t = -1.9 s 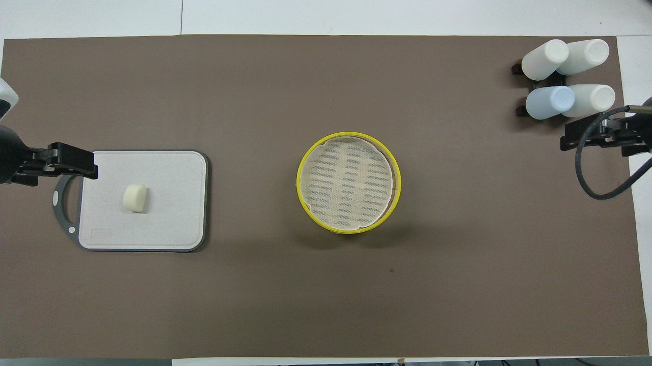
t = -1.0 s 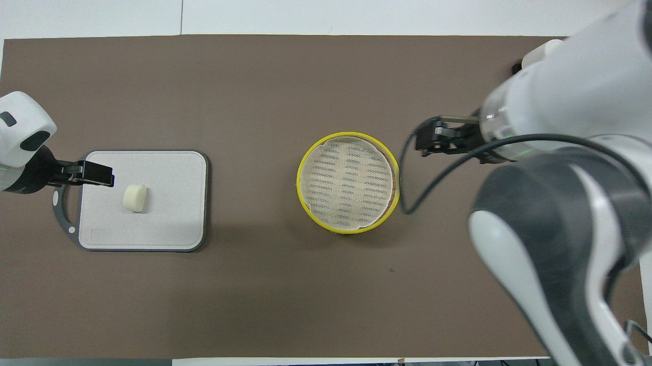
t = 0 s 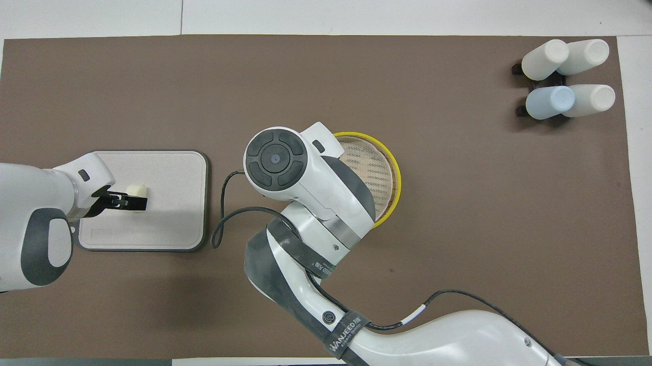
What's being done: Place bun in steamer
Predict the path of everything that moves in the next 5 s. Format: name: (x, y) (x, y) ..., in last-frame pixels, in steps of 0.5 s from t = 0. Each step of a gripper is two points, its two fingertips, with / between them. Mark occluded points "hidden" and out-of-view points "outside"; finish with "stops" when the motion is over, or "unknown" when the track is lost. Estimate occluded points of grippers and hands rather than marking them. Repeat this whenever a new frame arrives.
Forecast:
small white bun: (135, 198) (135, 198) (135, 198) (135, 198) (128, 195) (124, 188) (174, 189) (232, 193) hidden hidden hidden
yellow-rimmed woven steamer lid: (349, 182) (349, 182) (349, 182) (349, 182) (350, 182) (367, 177) (395, 168) hidden (545, 138) (543, 139) (535, 139)
robot's left gripper: (141, 201)/(103, 197) (149, 196)/(114, 191) (144, 193)/(125, 190) (140, 192)/(130, 191) (131, 188)/(123, 187) (136, 176)/(126, 176) (202, 174)/(193, 176) (315, 191)/(307, 193) (346, 192)/(338, 194) (346, 189)/(334, 192) (355, 181)/(318, 191)
robot's right gripper: (318, 181)/(277, 177) (320, 183)/(280, 182) (321, 190)/(288, 190) (310, 196)/(285, 197) (302, 193)/(297, 193) (316, 187)/(312, 188) (410, 149)/(406, 150) (489, 147)/(484, 149) (504, 156)/(500, 157) (501, 157)/(497, 158) (495, 157)/(491, 159)

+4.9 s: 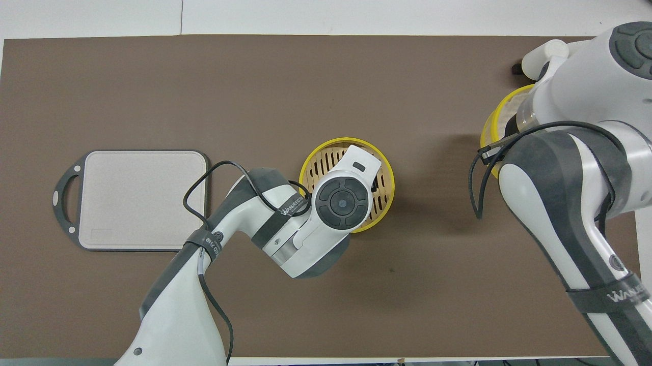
yellow-rimmed woven steamer lid: (540, 139) (514, 140) (435, 150) (377, 158) (352, 163) (350, 171) (344, 185) stops
robot's left gripper: (356, 185)/(322, 194) (276, 146)/(236, 163) (155, 139)/(107, 153) (104, 157)/(51, 167) (97, 174)/(43, 183) (97, 184)/(43, 191) (89, 182)/(34, 190) (89, 182)/(34, 190) (89, 182)/(34, 190) (88, 182)/(33, 189) (84, 182)/(29, 189)
robot's right gripper: (498, 157)/(493, 159) (461, 155)/(457, 156) (350, 165)/(346, 166) (305, 175)/(301, 176) (304, 175)/(300, 176) (304, 183)/(300, 184) (296, 194)/(292, 195) (296, 195)/(293, 196) (299, 198)/(295, 199) stops

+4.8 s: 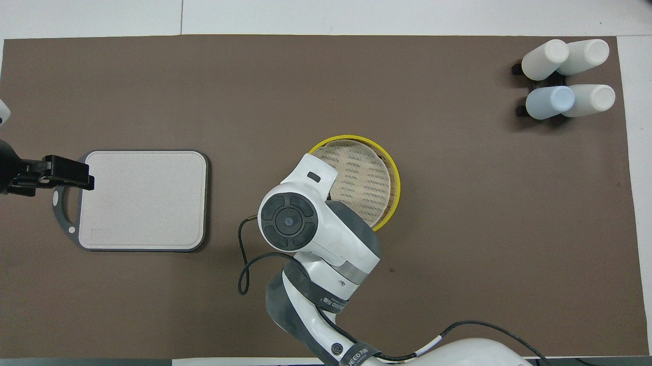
robot's right gripper: (303, 195)/(299, 196) (303, 193)/(299, 194) (303, 192)/(299, 193) (302, 189)/(298, 190) (302, 189)/(298, 190) (308, 186)/(294, 189) (361, 168)/(318, 172) (495, 165)/(441, 165) (605, 178)/(545, 180) (589, 161)/(532, 163) (590, 158)/(533, 158)

